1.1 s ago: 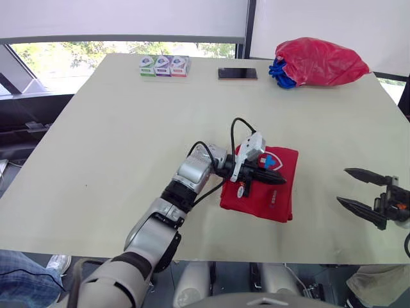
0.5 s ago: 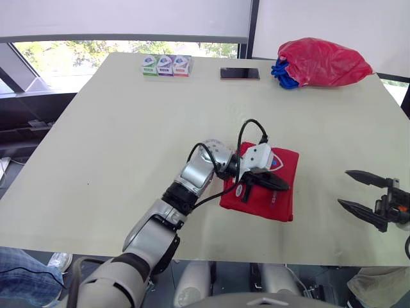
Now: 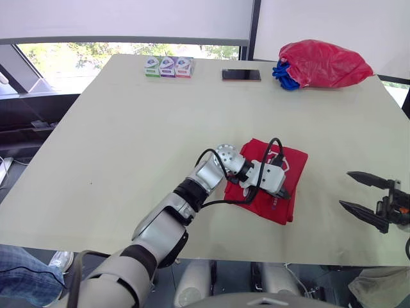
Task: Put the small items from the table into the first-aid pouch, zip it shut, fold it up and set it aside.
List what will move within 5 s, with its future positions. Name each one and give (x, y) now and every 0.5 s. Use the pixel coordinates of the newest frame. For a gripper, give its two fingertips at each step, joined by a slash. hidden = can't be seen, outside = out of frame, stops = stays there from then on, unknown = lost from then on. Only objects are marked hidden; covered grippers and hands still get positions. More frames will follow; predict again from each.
red first-aid pouch: (266, 180) (266, 182) (262, 182) (265, 179) (260, 178) stops
left gripper: (290, 196)/(288, 198) (287, 206)/(285, 208) (304, 156)/(302, 158) (297, 158)/(295, 160) (283, 133)/(281, 135) (248, 138)/(247, 155) (214, 143)/(213, 174) (209, 141)/(208, 175) (213, 140)/(213, 176) (220, 141)/(218, 180) (219, 145)/(217, 184)
right gripper: (347, 173)/(339, 201) (347, 174)/(340, 201) (347, 173)/(339, 200) (347, 171)/(338, 198) (338, 168)/(327, 191) (317, 177)/(310, 191) (296, 186)/(293, 191) (293, 186)/(291, 189) (289, 185)/(289, 187) (282, 184)/(284, 187) (279, 184)/(281, 186)

